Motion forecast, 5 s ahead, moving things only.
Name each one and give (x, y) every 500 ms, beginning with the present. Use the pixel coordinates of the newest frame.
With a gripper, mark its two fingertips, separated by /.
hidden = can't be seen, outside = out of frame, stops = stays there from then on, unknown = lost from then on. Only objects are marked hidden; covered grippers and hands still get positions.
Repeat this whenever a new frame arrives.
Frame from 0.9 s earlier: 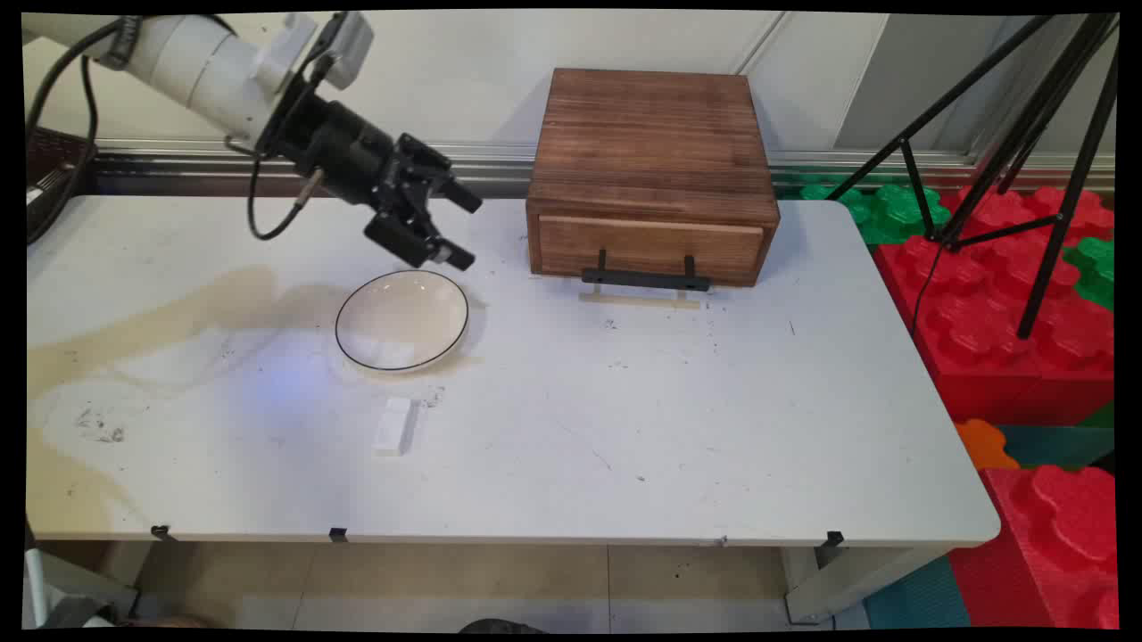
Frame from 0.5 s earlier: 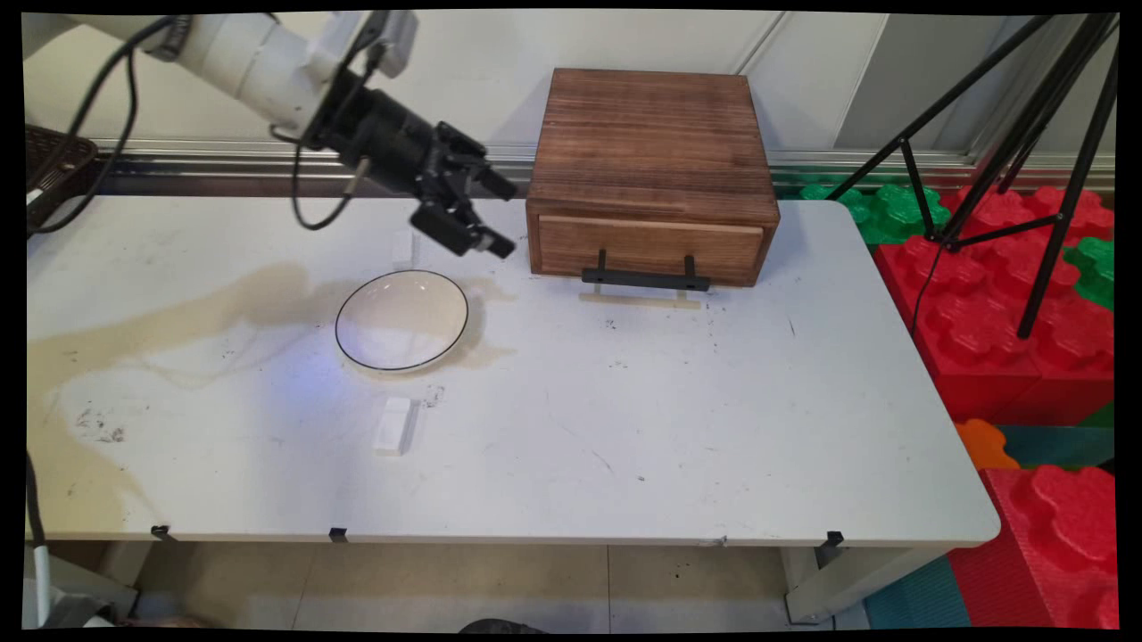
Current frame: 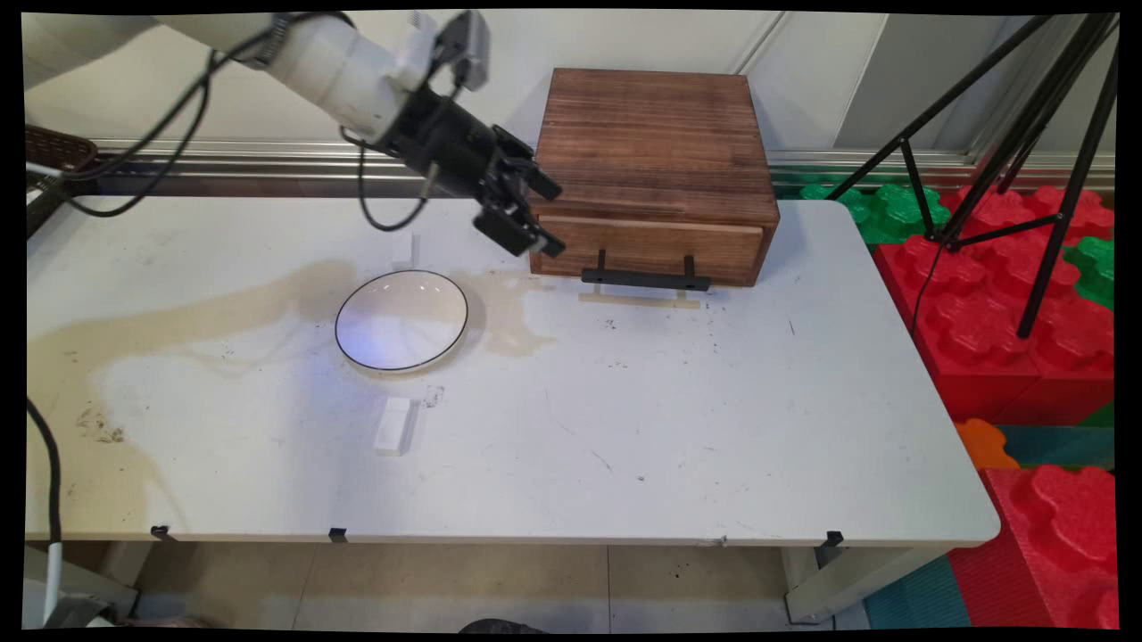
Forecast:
wooden drawer with black handle: (648, 251) (648, 251) (648, 251) (648, 251) (648, 251) (648, 251) (648, 253) (649, 256) (650, 263) (652, 271) (653, 281)
black robot gripper: (560, 250)/(559, 193) (592, 270)/(587, 214) (621, 293)/(615, 238) (636, 306)/(631, 251) (643, 315)/(639, 260) (647, 323)/(643, 266) (648, 329)/(645, 272) (649, 339)/(647, 281) (650, 355)/(649, 295) (651, 376)/(652, 313) (651, 400)/(656, 335)

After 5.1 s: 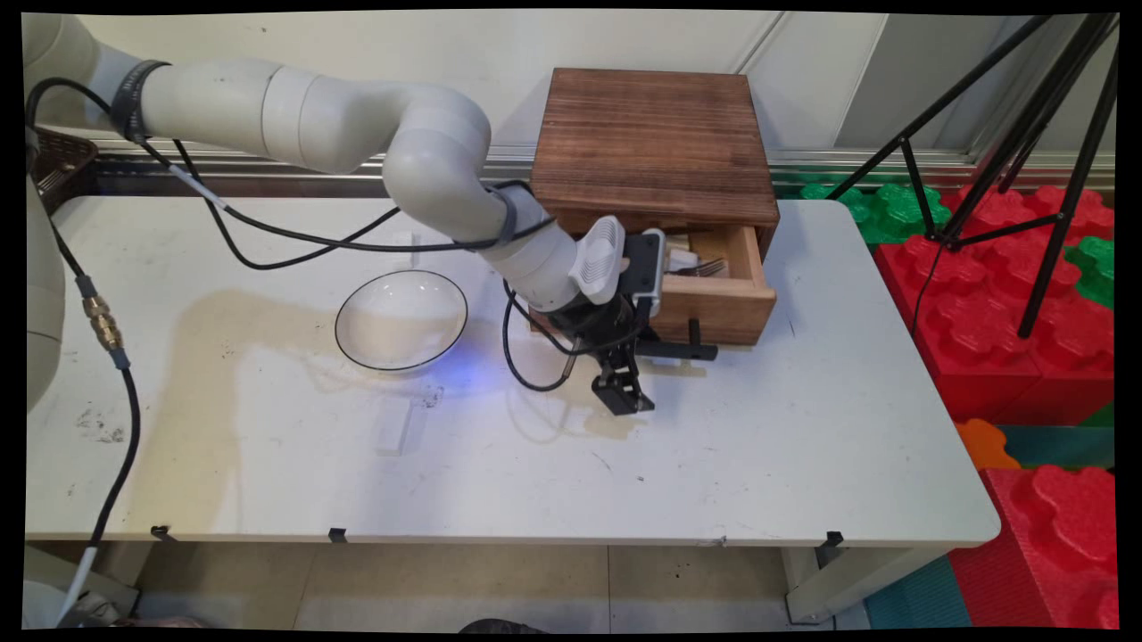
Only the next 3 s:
wooden drawer with black handle: (653, 284) (653, 291) (655, 301) (656, 311) (658, 320) (660, 329) (660, 338)
black robot gripper: (651, 407)/(657, 341) (651, 426)/(659, 358) (655, 451)/(662, 382) (656, 473)/(665, 400) (657, 495)/(667, 418) (657, 517)/(669, 437) (655, 538)/(669, 454)

